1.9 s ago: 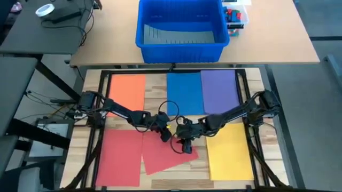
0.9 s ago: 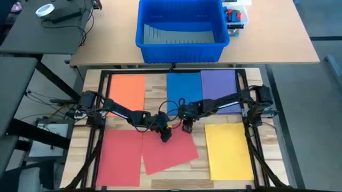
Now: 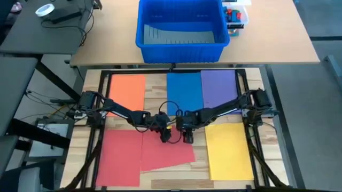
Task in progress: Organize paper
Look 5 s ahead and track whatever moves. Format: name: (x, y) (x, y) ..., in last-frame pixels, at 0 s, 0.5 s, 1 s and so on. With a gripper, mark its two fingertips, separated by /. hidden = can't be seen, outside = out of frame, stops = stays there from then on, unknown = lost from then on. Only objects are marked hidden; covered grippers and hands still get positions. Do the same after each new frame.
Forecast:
right gripper: (187, 142)/(190, 143) (188, 135)/(190, 135) (187, 136)/(189, 137) (187, 138)/(190, 139) (185, 140)/(188, 140) (184, 140)/(187, 141) (185, 138)/(188, 139) (186, 137)/(189, 137) (186, 135)/(189, 135) (186, 132)/(189, 132) (183, 125)/(186, 126)

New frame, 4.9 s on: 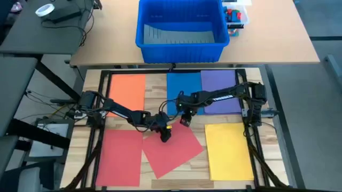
left gripper: (165, 142)/(167, 140) (165, 142)/(167, 140) (165, 142)/(167, 140) (165, 142)/(167, 140) (165, 142)/(167, 140) (165, 142)/(167, 140) (161, 141)/(164, 139) (156, 132)/(160, 130) (158, 134)/(166, 130) (160, 138)/(172, 132) (165, 137)/(174, 132)
right gripper: (183, 125)/(186, 126) (181, 123)/(184, 125) (179, 122)/(182, 124) (179, 125)/(181, 126) (179, 129)/(182, 130) (182, 131)/(185, 132) (187, 133)/(190, 134) (193, 135)/(196, 136) (193, 135)/(196, 136) (191, 132)/(195, 134) (190, 119)/(199, 124)

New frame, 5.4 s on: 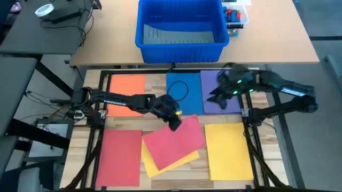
red paper sheet: (174, 141) (174, 140) (173, 142) (174, 143) (174, 145) (179, 143) (182, 139) (182, 134) (183, 128) (187, 120) (182, 122)
left gripper: (174, 130)/(176, 129) (174, 128)/(176, 126) (172, 130)/(175, 128) (172, 132)/(174, 130) (172, 131)/(174, 130) (163, 131)/(169, 127) (159, 129)/(168, 124) (159, 128)/(170, 122) (162, 127)/(175, 118) (169, 125)/(181, 115) (167, 128)/(176, 118)
right gripper: (207, 100)/(222, 109) (219, 102)/(237, 112) (209, 116)/(224, 124) (195, 128)/(209, 135) (189, 135)/(206, 141) (190, 130)/(208, 137) (190, 123)/(209, 131) (190, 119)/(209, 127) (188, 115)/(208, 124) (186, 110)/(207, 119) (188, 106)/(209, 116)

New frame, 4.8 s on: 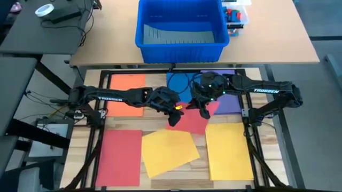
red paper sheet: (192, 116) (167, 130) (142, 145) (131, 154) (129, 157) (124, 157) (120, 156) stops
left gripper: (173, 125)/(183, 114) (158, 132)/(165, 125) (143, 139)/(146, 135) (129, 145)/(130, 143) (118, 148)/(120, 147) (112, 149)/(114, 147) (106, 149)/(109, 147) (115, 156)/(122, 150) (128, 137)/(133, 132) (127, 137)/(132, 132) (125, 141)/(130, 136)
right gripper: (185, 108)/(207, 118) (192, 104)/(213, 112) (199, 99)/(220, 105) (198, 103)/(217, 106) (190, 114)/(207, 116) (180, 127)/(195, 129) (173, 138)/(186, 138) (162, 134)/(176, 138) (165, 139)/(176, 142) stops

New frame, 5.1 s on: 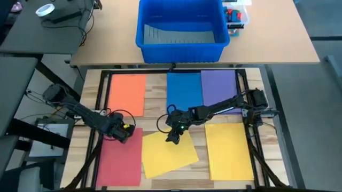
yellow paper sheet: (167, 151) (167, 151) (167, 151) (167, 151) (169, 151) (170, 151) (172, 151) (201, 156) (217, 151) (213, 151) (208, 152)
left gripper: (125, 142)/(129, 137) (124, 143)/(128, 139) (142, 140)/(145, 135) (164, 154)/(166, 152) (170, 157)/(172, 155) (171, 157)/(173, 155) (169, 159)/(172, 157) (160, 157)/(163, 156) (158, 156)/(161, 155) (169, 151)/(176, 149) (180, 147)/(190, 143)
right gripper: (166, 141)/(177, 143) (168, 139)/(179, 141) (196, 132)/(204, 137) (190, 135)/(197, 138) (189, 142)/(198, 143) (189, 150)/(200, 148) (191, 148)/(203, 148) (222, 144)/(239, 138) (234, 138)/(250, 139) (229, 138)/(247, 139) (224, 138)/(243, 140)

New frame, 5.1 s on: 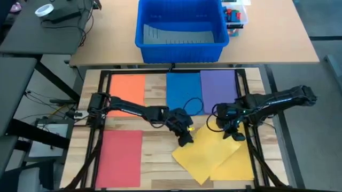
yellow paper sheet: (207, 152) (208, 150) (208, 148) (204, 144) (202, 142) (203, 143) (210, 143) (219, 142) (231, 144) (233, 146) (231, 148)
left gripper: (182, 146)/(193, 142) (184, 144)/(195, 139) (183, 139)/(195, 135) (181, 137)/(195, 136) (184, 140)/(196, 136) (185, 142)/(197, 138) (202, 141)/(210, 138) (223, 140)/(225, 138) (226, 141)/(227, 140) (224, 143)/(224, 139) (222, 145)/(222, 138)
right gripper: (223, 138)/(243, 140) (222, 138)/(243, 140) (223, 138)/(244, 141) (229, 138)/(240, 139) (227, 135)/(235, 138) (218, 122)/(231, 127) (232, 108)/(242, 113) (252, 94)/(258, 100) (258, 93)/(262, 99) stops

